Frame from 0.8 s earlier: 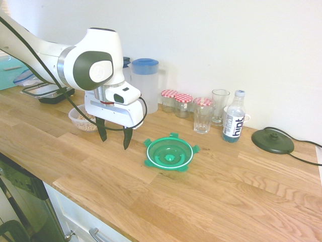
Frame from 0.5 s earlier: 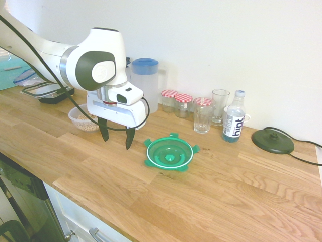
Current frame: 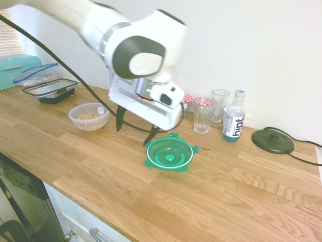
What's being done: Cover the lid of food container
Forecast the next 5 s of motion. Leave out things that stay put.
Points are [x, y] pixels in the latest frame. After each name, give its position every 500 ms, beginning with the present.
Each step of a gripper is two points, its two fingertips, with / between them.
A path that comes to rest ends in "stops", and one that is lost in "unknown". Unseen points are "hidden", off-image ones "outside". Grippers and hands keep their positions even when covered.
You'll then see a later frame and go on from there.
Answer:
green round lid: [170, 153] [170, 153] [170, 153] [170, 153] [169, 153] [168, 153] [174, 146] [182, 138] [189, 131] [168, 123] [150, 108]
gripper: [147, 145]/[126, 131] [190, 162]/[172, 142] [192, 164]/[177, 145] [188, 166]/[174, 147] [183, 166]/[171, 149] [179, 164]/[174, 158] [177, 168]/[176, 167] [193, 167]/[193, 167] [203, 126]/[203, 126] [178, 111]/[178, 111] [156, 95]/[156, 95]

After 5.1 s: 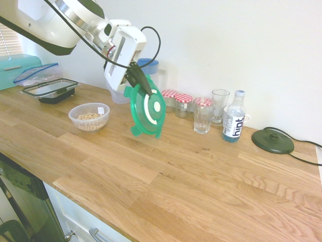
green round lid: [147, 106] [117, 93] [102, 95] [91, 98] [90, 100] [91, 99] [89, 101] [86, 103] [86, 105] [85, 107] [85, 110]
gripper: [150, 93]/[150, 93] [115, 78]/[115, 78] [98, 77]/[98, 77] [81, 85]/[81, 85] [83, 86]/[83, 86] [82, 86]/[82, 86] [80, 89]/[80, 89] [79, 89]/[80, 91] [78, 93]/[77, 102] [79, 92]/[76, 105] [74, 86]/[70, 102]

